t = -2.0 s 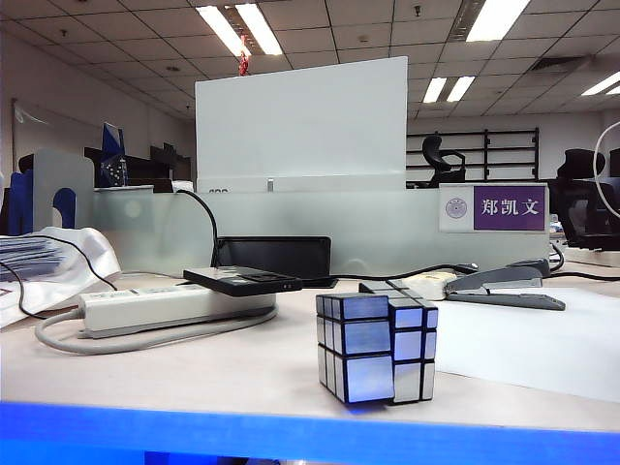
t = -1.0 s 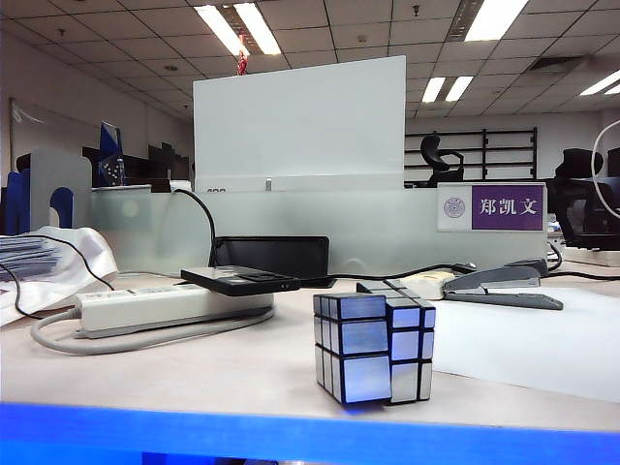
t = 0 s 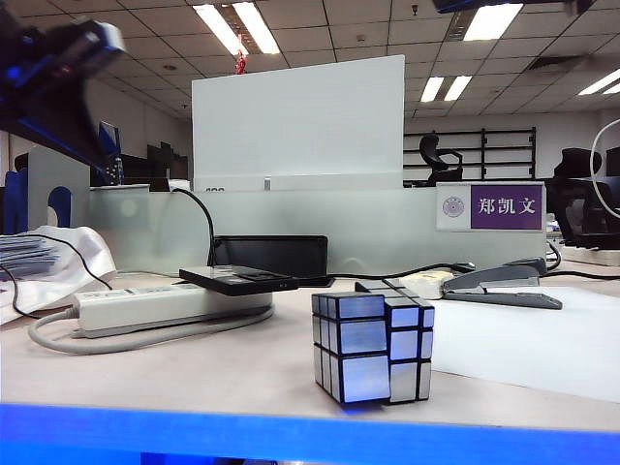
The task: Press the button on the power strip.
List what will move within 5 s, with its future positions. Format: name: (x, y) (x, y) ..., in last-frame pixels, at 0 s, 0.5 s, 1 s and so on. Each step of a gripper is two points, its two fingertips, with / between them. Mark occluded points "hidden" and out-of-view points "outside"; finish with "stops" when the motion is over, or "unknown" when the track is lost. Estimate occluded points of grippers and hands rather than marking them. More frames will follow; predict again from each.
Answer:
robot's left gripper: (101, 162)/(101, 162) (107, 195)/(107, 195) (96, 235)/(96, 235) (101, 260)/(101, 260) (106, 281)/(106, 281) (116, 290)/(116, 290) (113, 290)/(113, 290) (111, 295)/(111, 295) (113, 299)/(113, 299) (115, 309)/(115, 309) (115, 302)/(115, 302)
robot's right gripper: (434, 6)/(434, 6) (436, 16)/(436, 16) outside stops

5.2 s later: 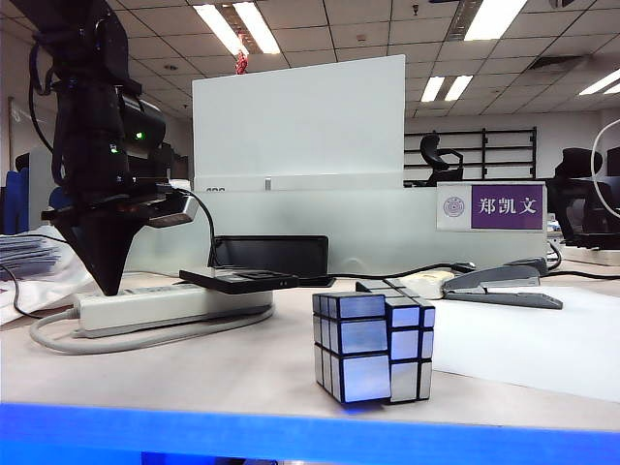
robot's left gripper: (114, 297)/(114, 297) (124, 239)/(124, 239) (143, 110)/(143, 110) outside outside outside outside outside outside outside outside

